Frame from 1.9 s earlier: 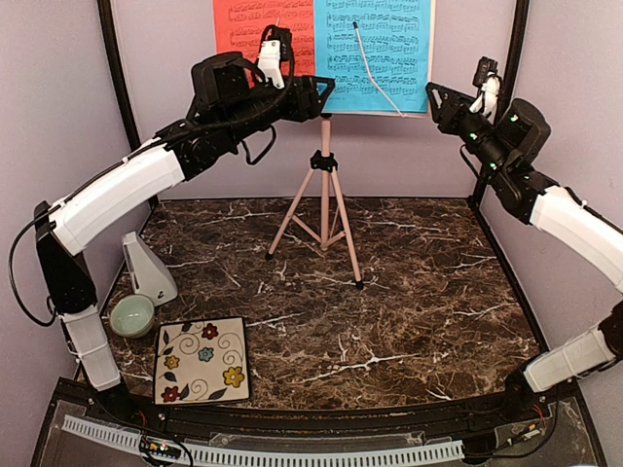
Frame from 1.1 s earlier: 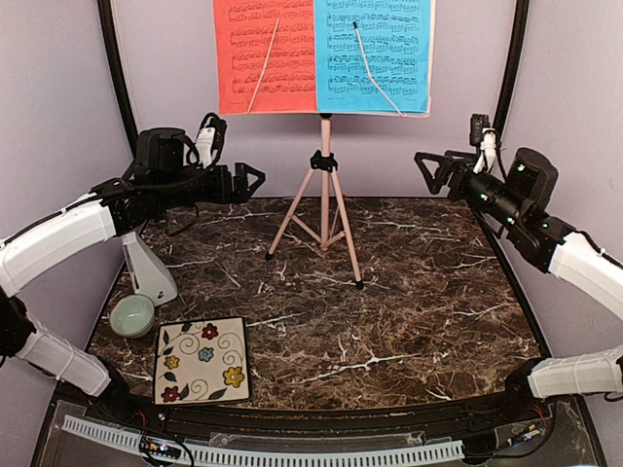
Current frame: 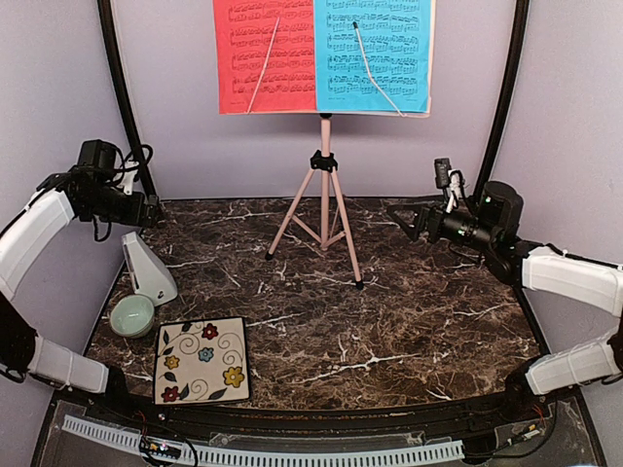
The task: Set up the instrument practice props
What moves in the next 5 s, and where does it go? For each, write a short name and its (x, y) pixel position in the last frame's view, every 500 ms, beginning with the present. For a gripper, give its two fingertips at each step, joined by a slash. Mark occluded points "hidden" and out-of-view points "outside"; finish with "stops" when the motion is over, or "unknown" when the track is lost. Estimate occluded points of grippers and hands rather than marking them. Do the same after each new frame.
white metronome: (150, 272) (150, 272) (150, 272) (154, 271) (188, 264) (232, 268) (274, 274) (304, 278) (305, 278) (315, 280) (327, 283)
clear plastic metronome cover: (132, 267) (132, 267) (133, 267) (136, 266) (170, 258) (214, 260) (257, 264) (287, 267) (289, 268) (301, 272) (315, 273)
robot's left gripper: (128, 212)/(162, 216) (131, 226)/(162, 236) (118, 255)/(150, 252) (132, 251)/(153, 244) (167, 240)/(189, 236) (250, 237)/(274, 239) (287, 250)/(313, 254) (234, 231)/(269, 227) (250, 261)/(264, 258) (291, 298)/(298, 299) (278, 276)/(283, 276)
robot's right gripper: (389, 209)/(407, 201) (387, 204)/(402, 198) (386, 202)/(399, 197) (386, 202)/(400, 197) (386, 204)/(400, 201) (389, 207)/(403, 202) (389, 224)/(403, 221) (382, 247)/(396, 243) (349, 299)/(358, 296) (352, 298)/(361, 296) (367, 296)/(373, 296)

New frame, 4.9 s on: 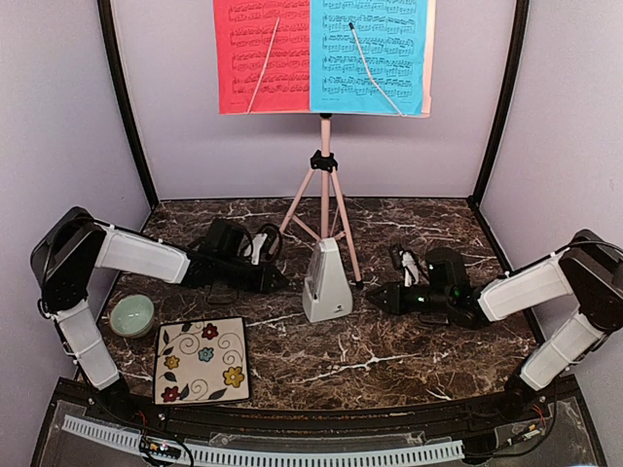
white metronome: (327, 283) (328, 284) (332, 296) (334, 301) (335, 301) (335, 301) (336, 301) (337, 299) (336, 299) (336, 299) (330, 301)
clear plastic metronome cover: (314, 273) (315, 274) (328, 288) (336, 293) (340, 291) (341, 291) (341, 291) (341, 290) (342, 290) (342, 290) (332, 293)
robot's left gripper: (283, 284)/(289, 285) (299, 266)/(303, 266) (307, 310)/(310, 311) (313, 322)/(316, 323) (287, 307)/(298, 311) (296, 314)/(311, 336) (308, 315)/(325, 339) (313, 320)/(325, 336) (304, 317)/(322, 338) (286, 305)/(303, 320) (271, 293)/(288, 302)
robot's right gripper: (367, 295)/(373, 295) (361, 310)/(365, 310) (355, 302)/(359, 301) (346, 290)/(352, 290) (357, 267)/(376, 265) (362, 259)/(382, 256) (357, 270)/(375, 266) (355, 280)/(372, 277) (359, 294)/(376, 291) (370, 311)/(380, 312) (354, 316)/(360, 316)

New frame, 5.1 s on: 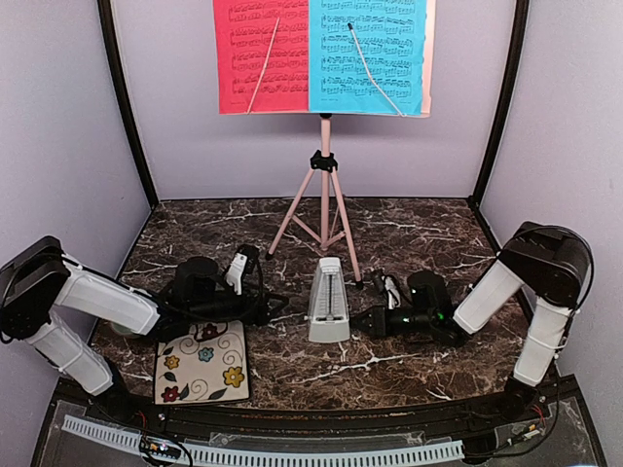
white metronome: (329, 302) (315, 305) (314, 305) (314, 304) (314, 304) (313, 303) (313, 301) (312, 300) (312, 290) (319, 295) (320, 301)
clear plastic metronome cover: (329, 294) (310, 297) (310, 297) (309, 297) (308, 296) (308, 295) (305, 295) (301, 295) (298, 293) (307, 292) (312, 294)
robot's left gripper: (269, 292)/(288, 301) (278, 294)/(303, 311) (294, 282)/(328, 299) (298, 276)/(334, 288) (301, 278)/(331, 287) (302, 278)/(331, 287) (303, 278)/(331, 288) (300, 274)/(327, 289) (306, 262)/(332, 288) (313, 268)/(339, 289) (314, 273)/(340, 288)
robot's right gripper: (350, 322)/(355, 321) (337, 332)/(344, 330) (350, 320)/(362, 317) (350, 318)/(363, 314) (335, 313)/(348, 310) (335, 314)/(341, 313) (337, 312)/(338, 312) (339, 306)/(339, 306) (341, 295)/(341, 295) (350, 286)/(354, 291) (357, 288)/(367, 290)

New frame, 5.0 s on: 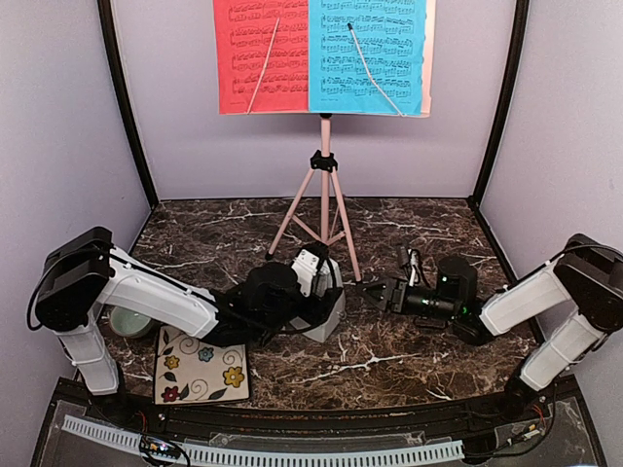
white metronome: (320, 301) (322, 302) (323, 303) (323, 303) (322, 302) (322, 302) (322, 305) (322, 308) (324, 315) stops
clear plastic metronome cover: (311, 294) (314, 293) (315, 293) (315, 293) (313, 293) (312, 294) (312, 296) (311, 300) (312, 307) stops
robot's left gripper: (313, 273)/(339, 288) (316, 273)/(345, 291) (288, 266)/(316, 279) (306, 261)/(331, 276) (312, 256)/(331, 268) (315, 259)/(330, 270) (312, 263)/(326, 275) (308, 268)/(321, 280) (310, 269)/(320, 282) (316, 269)/(330, 288) (310, 265)/(328, 289)
robot's right gripper: (357, 288)/(366, 291) (353, 263)/(374, 261) (336, 249)/(356, 247) (329, 257)/(347, 256) (325, 255)/(342, 254) (326, 256)/(344, 254) (323, 261)/(341, 256) (321, 265)/(337, 259) (330, 274)/(351, 270) (349, 276)/(375, 272) (349, 255)/(371, 255)

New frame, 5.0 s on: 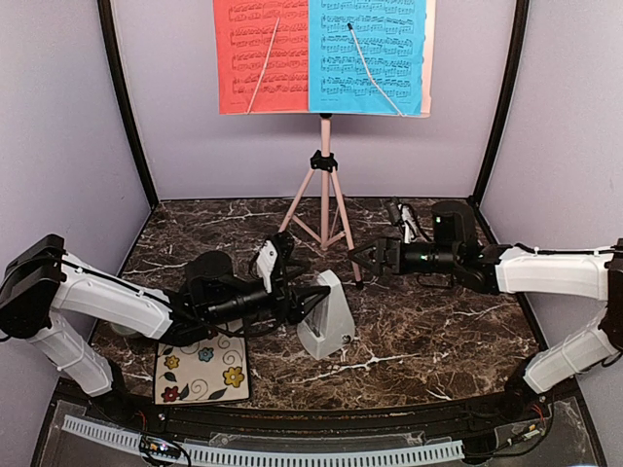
clear plastic metronome cover: (314, 309) (314, 309) (314, 309) (314, 309) (314, 309) (314, 309) (314, 309) (314, 309) (292, 299) (260, 284) (228, 270)
robot's left gripper: (311, 266)/(329, 290) (318, 271)/(332, 290) (315, 277)/(327, 294) (314, 277)/(326, 294) (313, 276)/(326, 294) (317, 274)/(327, 288) (316, 276)/(325, 290) (312, 277)/(321, 290) (297, 267)/(307, 280) (240, 237)/(252, 243) (213, 228)/(225, 230)
robot's right gripper: (349, 255)/(369, 255) (335, 265)/(354, 267) (329, 270)/(347, 272) (327, 270)/(344, 272) (327, 272)/(342, 274) (327, 271)/(342, 272) (327, 272)/(341, 271) stops

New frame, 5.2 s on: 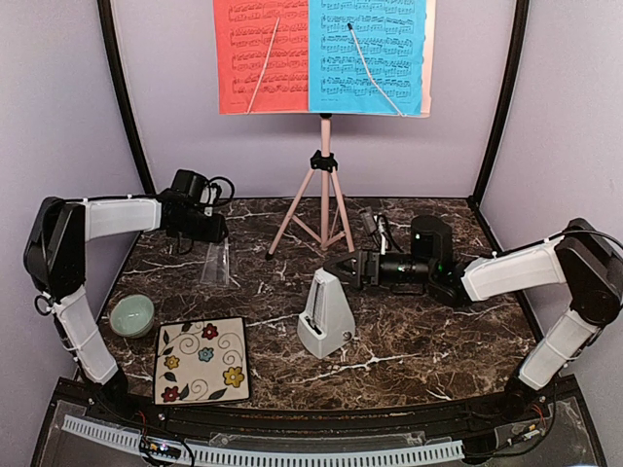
white metronome: (326, 315) (326, 315) (327, 315) (327, 314) (326, 313) (320, 304) (326, 303) stops
robot's left gripper: (215, 233)/(227, 234) (217, 244)/(232, 245) (213, 245)/(237, 247) (248, 272)/(265, 282) (276, 302)/(289, 312) (286, 312)/(297, 321) (295, 310)/(305, 317) (294, 306)/(305, 313) stops
robot's right gripper: (326, 268)/(339, 266) (324, 267)/(338, 264) (319, 264)/(336, 260) (341, 272)/(358, 264) (355, 321)/(368, 319) (341, 306)/(353, 305) (347, 287)/(367, 285) (341, 294)/(363, 287) (327, 284)/(348, 276) (330, 288)/(348, 281) (332, 289)/(348, 283)

